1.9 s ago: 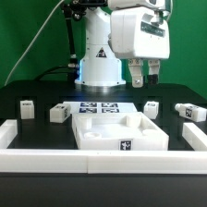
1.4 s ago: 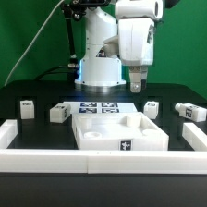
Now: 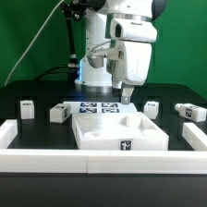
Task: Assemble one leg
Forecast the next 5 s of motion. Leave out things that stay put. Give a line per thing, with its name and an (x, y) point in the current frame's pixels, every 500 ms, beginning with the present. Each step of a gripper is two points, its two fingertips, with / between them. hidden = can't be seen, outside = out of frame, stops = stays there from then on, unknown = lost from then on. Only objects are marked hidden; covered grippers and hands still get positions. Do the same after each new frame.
white square tabletop: (118, 132) (118, 132) (118, 132) (118, 132) (118, 131) (118, 131) (131, 134) (143, 137) (153, 140) stops
gripper: (123, 103)/(116, 97) (121, 107)/(114, 100) (120, 124)/(114, 115) (121, 123)/(118, 118) (120, 121)/(119, 120) (120, 121)/(119, 120) (142, 124)/(141, 123) (154, 127)/(154, 126) (155, 129)/(153, 127) (157, 132)/(151, 124) (160, 119)/(154, 112)

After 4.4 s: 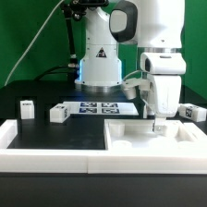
gripper: (157, 132)/(151, 124) (157, 126)/(151, 118) (172, 97)/(169, 94) (169, 98)/(174, 95) (182, 100)/(201, 97) (187, 100)/(205, 97) (189, 101)/outside (180, 106)/(198, 104) (184, 107)/(202, 106) (185, 106)/(204, 106) (189, 105)/outside

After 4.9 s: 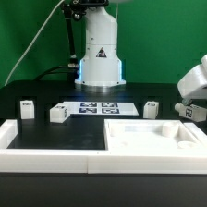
white table leg with tags: (191, 112) (191, 112) (192, 112) (192, 111) (189, 104) (186, 94) (176, 83) (158, 81) (148, 81) (166, 85) (179, 90)
gripper: (188, 105)/outside (189, 112)/outside (191, 113)/(203, 112) (193, 113)/(201, 112) (189, 96)/(198, 95) (181, 85)/(190, 84) (177, 82)/(187, 81) (137, 66)/(149, 67) (142, 78)/(154, 78) (172, 79)/(185, 79) (171, 81)/(185, 80)

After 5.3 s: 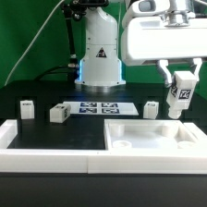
white table leg with tags: (181, 94) (180, 100) (184, 109) (193, 113) (194, 124) (193, 125) stops
gripper: (174, 86)/(189, 85) (171, 85)/(186, 85) (179, 102)/(194, 101) (186, 103)/(202, 102) (189, 115)/(205, 114) (185, 116)/(200, 115) (177, 117)/outside (175, 117)/outside (174, 109)/outside (175, 114)/outside (178, 118)/outside

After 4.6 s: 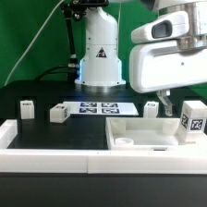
gripper: (176, 114)/outside (177, 119)/outside (184, 117)/(201, 114) (182, 116)/(201, 116) (185, 115)/(201, 118) (192, 115)/(205, 120) (180, 111)/outside (170, 116)/outside (171, 116)/outside (182, 115)/(199, 114) (184, 114)/(202, 116)

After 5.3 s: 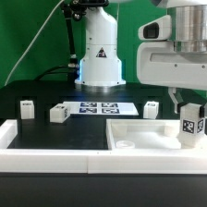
gripper: (186, 114)/(202, 117) (191, 113)/(200, 118) (192, 112)/(202, 119) (180, 110)/outside (173, 114)/outside (173, 117)/outside (183, 117)/(201, 117) (183, 117)/(201, 119) (191, 117)/(201, 120) (191, 117)/(199, 121) (181, 114)/outside

